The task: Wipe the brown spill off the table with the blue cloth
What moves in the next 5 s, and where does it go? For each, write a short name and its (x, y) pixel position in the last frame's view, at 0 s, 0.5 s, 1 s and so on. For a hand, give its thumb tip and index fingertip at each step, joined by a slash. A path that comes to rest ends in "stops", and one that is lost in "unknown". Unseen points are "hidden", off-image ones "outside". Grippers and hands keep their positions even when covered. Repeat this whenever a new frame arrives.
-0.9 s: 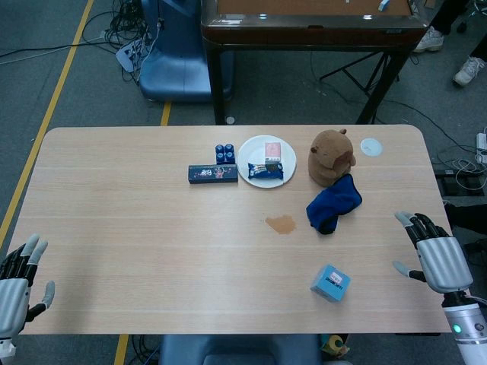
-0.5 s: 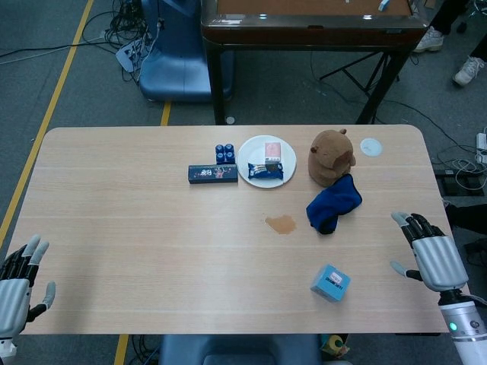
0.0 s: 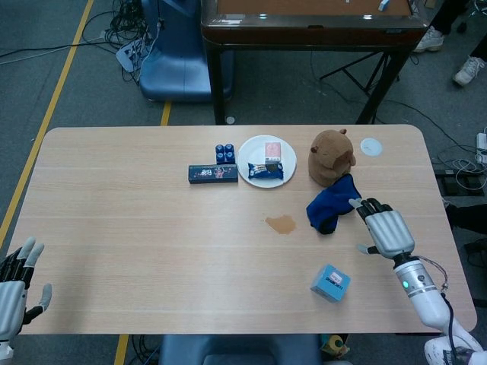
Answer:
blue cloth: (333, 204) (333, 204) (333, 203) (306, 214) (269, 224) (267, 226) (296, 219) (306, 214) (283, 223) (277, 228) (310, 218)
left robot hand: (48, 285)/(43, 245) (43, 287)/(37, 247) (38, 290)/(30, 250) (40, 289)/(33, 249) (36, 291)/(28, 251) (36, 293)/(29, 252) (39, 292)/(32, 252) (38, 292)/(32, 252) (35, 293)/(27, 253) (37, 293)/(30, 253) (42, 290)/(36, 251)
right robot hand: (358, 246)/(350, 201) (333, 227)/(326, 186) (330, 221)/(326, 193) (307, 214)/(303, 196) (283, 221)/(276, 203) (289, 223)/(284, 208) (323, 216)/(317, 200) (324, 218)/(319, 203) (297, 229)/(292, 216) (303, 227)/(297, 212) (340, 214)/(335, 198)

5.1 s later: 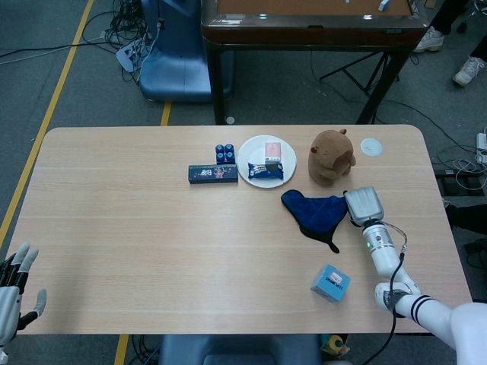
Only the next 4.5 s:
blue cloth: (318, 215) (301, 219) (267, 233) (245, 244) (249, 240) (281, 221) (324, 205) (338, 208) (339, 213) (339, 214)
right robot hand: (349, 211)/(344, 195) (315, 222)/(310, 208) (281, 232)/(275, 219) (261, 242)/(254, 228) (265, 239)/(257, 222) (298, 220)/(290, 201) (341, 206)/(335, 186) (356, 210)/(351, 184) (357, 220)/(351, 178) (375, 235)/(373, 191)

